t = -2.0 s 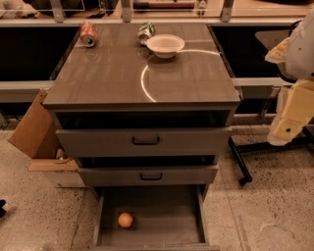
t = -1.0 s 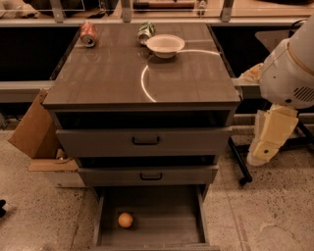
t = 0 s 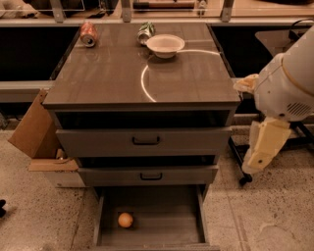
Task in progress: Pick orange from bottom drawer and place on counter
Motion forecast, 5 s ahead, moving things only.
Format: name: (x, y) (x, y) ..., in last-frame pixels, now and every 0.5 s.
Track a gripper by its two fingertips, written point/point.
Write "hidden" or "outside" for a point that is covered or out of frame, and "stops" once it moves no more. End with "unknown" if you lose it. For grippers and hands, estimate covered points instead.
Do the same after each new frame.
robot gripper with yellow fingers: (234, 87)/(246, 172) (221, 104)/(235, 186) (214, 113)/(229, 191) (205, 126)/(219, 198) (197, 137)/(208, 207) (188, 149)/(197, 216) (178, 165)/(186, 226) (174, 169)/(182, 229) (171, 177)/(179, 233) (168, 182)/(175, 235) (164, 190)/(168, 240)

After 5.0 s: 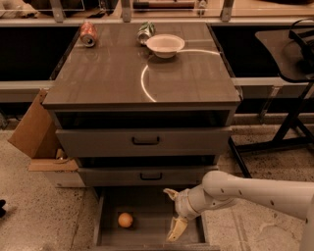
robot gripper with yellow fingers: (164, 190)/(168, 240) (163, 191)/(167, 241) (159, 195)/(162, 244) (156, 196)/(159, 243) (154, 197)/(156, 243) (151, 198)/(153, 243) (148, 199)/(151, 243) (144, 200)/(148, 244) (143, 200)/(148, 244) (140, 200)/(143, 242) (139, 200)/(141, 242)

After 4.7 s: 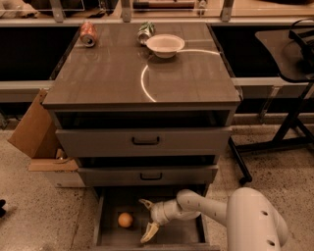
orange: (126, 220) (126, 220) (126, 220) (126, 220) (126, 220) (126, 220) (126, 220) (126, 220) (127, 220) (127, 220) (132, 220)
robot gripper with yellow fingers: (139, 200)/(142, 242) (138, 200)/(141, 241) (138, 200)/(139, 241) (134, 200)/(134, 241) (131, 200)/(129, 240) (130, 199)/(126, 239) (130, 200)/(125, 239) (128, 202)/(124, 238) (127, 206)/(124, 234) (125, 210)/(123, 230) (128, 211)/(128, 230)

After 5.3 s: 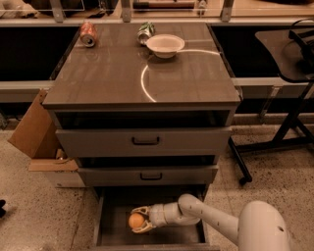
orange: (136, 221) (137, 221) (141, 219) (145, 218) (146, 217) (146, 213) (145, 204) (147, 199) (151, 178) (155, 162) (157, 151)
robot gripper with yellow fingers: (132, 212)/(133, 231) (132, 211)/(133, 231) (136, 210)/(138, 230) (139, 208)/(142, 230) (140, 207)/(143, 229) (139, 203)/(143, 226) (138, 194)/(141, 217) (140, 187)/(143, 211) (144, 167)/(146, 191) (147, 150)/(150, 174) (149, 138)/(151, 164)

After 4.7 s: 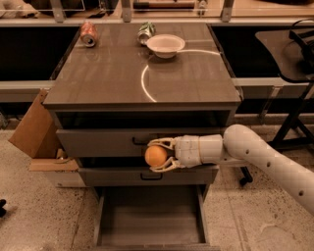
orange: (156, 156) (157, 148) (158, 140) (161, 118) (162, 92) (160, 84) (157, 75) (156, 69) (157, 67) stops
robot gripper with yellow fingers: (148, 144)/(151, 169) (149, 136)/(151, 161) (150, 127)/(152, 153) (152, 104)/(153, 133) (153, 76)/(153, 108) (152, 69)/(151, 99) (151, 61)/(149, 90) (151, 55)/(148, 82) (153, 55)/(149, 79) (155, 55)/(149, 75) (157, 55)/(150, 74)

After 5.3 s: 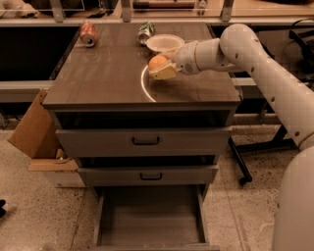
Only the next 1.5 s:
robot gripper with yellow fingers: (157, 55)/(150, 75) (161, 51)/(149, 77) (165, 46)/(149, 79) (168, 43)/(148, 80)

